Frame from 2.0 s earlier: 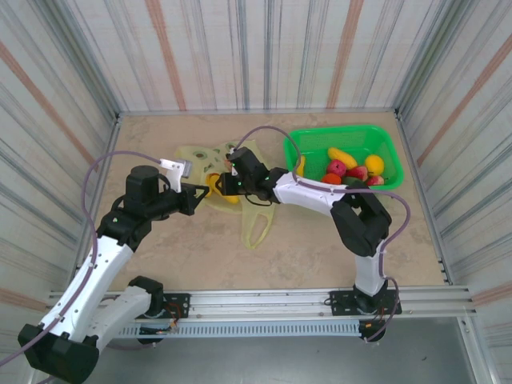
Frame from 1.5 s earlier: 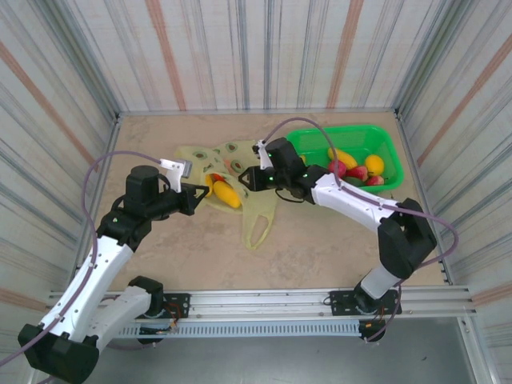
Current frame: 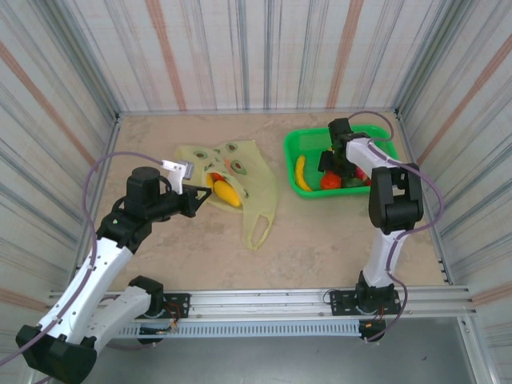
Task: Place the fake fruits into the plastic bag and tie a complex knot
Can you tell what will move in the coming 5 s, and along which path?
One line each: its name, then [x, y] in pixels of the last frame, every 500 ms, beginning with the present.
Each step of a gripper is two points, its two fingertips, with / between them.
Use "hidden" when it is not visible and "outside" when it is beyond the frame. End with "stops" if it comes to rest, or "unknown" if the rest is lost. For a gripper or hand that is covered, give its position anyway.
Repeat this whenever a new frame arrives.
pinkish red apple: [336, 168] [336, 168] [317, 167] [271, 176] [231, 195] hidden [212, 194] [210, 192] stops
robot's right gripper: [324, 169]/[344, 173] [329, 166]/[345, 171] [325, 154]/[341, 158] [274, 169]/[289, 168] [225, 205]/[237, 200] [208, 183]/[223, 180] [203, 186]/[222, 182] [226, 186]/[235, 184] [241, 234]/[250, 228] [246, 249]/[254, 243] [251, 223]/[251, 223]

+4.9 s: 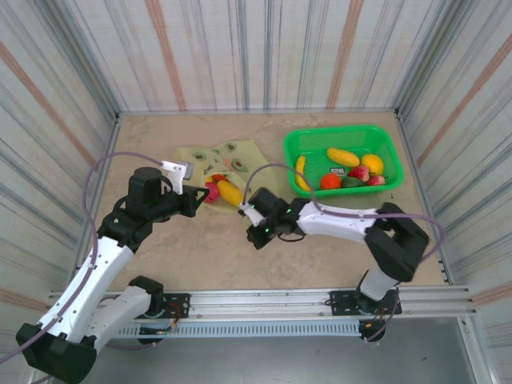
yellow plastic bag: [234, 178] [224, 168] [230, 177] [226, 173] [222, 172] [226, 178] [230, 180] stops
pinkish red apple: [210, 192] [208, 188] [205, 211] hidden hidden hidden hidden hidden hidden hidden hidden
yellow banana: [302, 174] [302, 174] [302, 174] [302, 174] [302, 174] [302, 174] [301, 174] [301, 174] [306, 175] [311, 157] [269, 141]
long yellow mango: [230, 193] [228, 191] [233, 209] [220, 196] [214, 185] [217, 188] stops
orange tangerine: [218, 176] [222, 175] [219, 203] [209, 189] [202, 176] [199, 176] stops
robot's left gripper: [208, 192]/[208, 192] [195, 154]/[195, 154] [186, 125]/[187, 125] [186, 135]/[186, 135] [204, 166]/[204, 166] [211, 163]/[211, 163] [213, 170]/[213, 171] [210, 173]/[211, 173] [209, 173]/[209, 173] [209, 173]/[209, 173] [206, 177]/[207, 177]
robot's right gripper: [250, 239]/[250, 239] [251, 131]/[251, 131] [263, 105]/[263, 105] [262, 114]/[262, 114] [260, 147]/[275, 146] [289, 130]/[305, 130] [312, 158]/[327, 163] [293, 161]/[307, 164] [298, 167]/[303, 169] [308, 141]/[313, 143] [267, 123]/[271, 124]

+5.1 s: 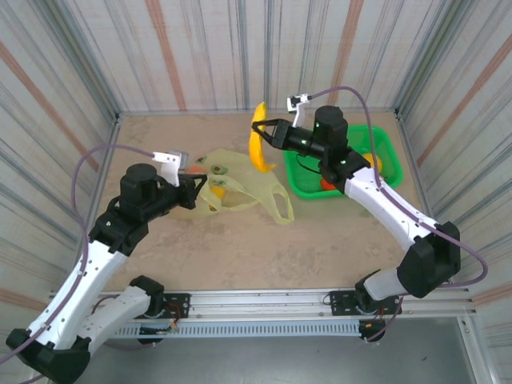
yellow plastic bag: [233, 182] [229, 184] [226, 184] [220, 184] [214, 184] [220, 183] [228, 179] [234, 175] stops
yellow banana: [258, 138] [223, 161] [217, 164] [215, 174] [214, 190] [226, 190] [229, 183] [232, 178] stops
robot's left gripper: [205, 178]/[206, 178] [196, 175]/[196, 175] [196, 174]/[196, 174] [195, 167]/[195, 167] [194, 159]/[195, 159] [202, 171]/[202, 171] [218, 194]/[218, 194] [223, 193]/[223, 193] [223, 185]/[223, 185] stops
robot's right gripper: [255, 125]/[258, 126] [222, 147]/[224, 148] [220, 146]/[221, 148] [212, 170]/[215, 168] [206, 189]/[214, 180] [209, 165]/[211, 164] [207, 141]/[215, 136] [223, 146]/[233, 141] [286, 130]/[298, 132] [318, 166]/[343, 170] [319, 182]/[340, 185]

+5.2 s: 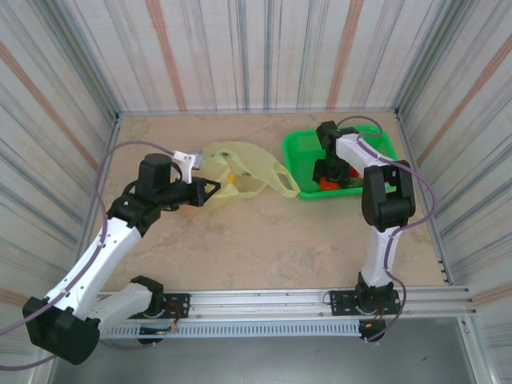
yellow banana: [230, 178] [230, 178] [229, 180] [229, 182] hidden [229, 190] stops
orange tangerine: [329, 182] [317, 170] [257, 162] [232, 174] [203, 210] [194, 210] stops
red-yellow peach: [357, 173] [357, 173] hidden [357, 173] [357, 173] [357, 173] [357, 173] [356, 173] [357, 173] [347, 168] [320, 156]
robot's left gripper: [219, 186]/[219, 186] [217, 186]/[217, 186] [213, 185]/[213, 185] [212, 187]/[212, 187] [205, 184]/[205, 184] [204, 182]/[205, 182] [214, 183]/[214, 183] [210, 183]/[210, 183] stops
robot's right gripper: [319, 182]/[338, 185] [319, 161]/[338, 165] [247, 166]/[263, 164] [219, 173]/[234, 171] [188, 192]/[207, 190] [214, 176]/[230, 174] [255, 147]/[270, 147] [337, 159]/[359, 167] [347, 172]/[369, 180] [349, 170]/[365, 176] [325, 143]/[342, 149]

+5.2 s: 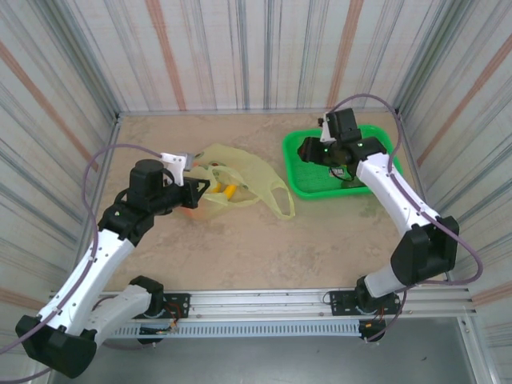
long yellow mango: hidden hidden hidden [342, 157] hidden hidden [341, 157] [340, 159] [337, 156] [334, 152] [290, 151]
robot's right gripper: [300, 151]/[316, 155] [248, 182]/[263, 179] [206, 191]/[220, 188] [202, 195]/[223, 191] [226, 178]/[242, 177] [313, 148]/[333, 156] [336, 140]/[357, 151] [329, 143]/[346, 153] [322, 156]/[340, 161] [329, 157]/[339, 160] [287, 140]/[298, 141]

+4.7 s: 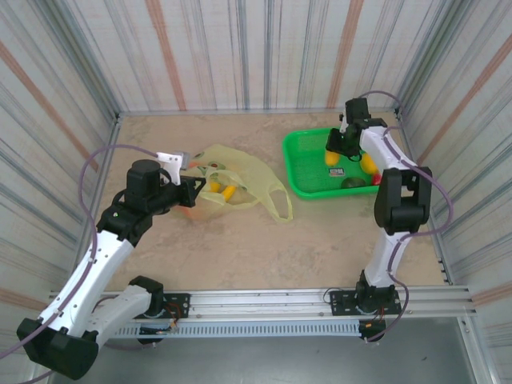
long yellow mango: [333, 150] [268, 157] [236, 184] [230, 195] [231, 196] [233, 197] stops
robot's right gripper: [326, 147]/[336, 149] [254, 163]/[264, 160] [226, 187]/[233, 176] [205, 190]/[209, 176] [224, 185]/[231, 170] [288, 147]/[304, 143] [346, 150]/[368, 156] [353, 159]/[378, 160] [356, 164]/[377, 164] [356, 156]/[377, 156] [357, 158]/[372, 159]

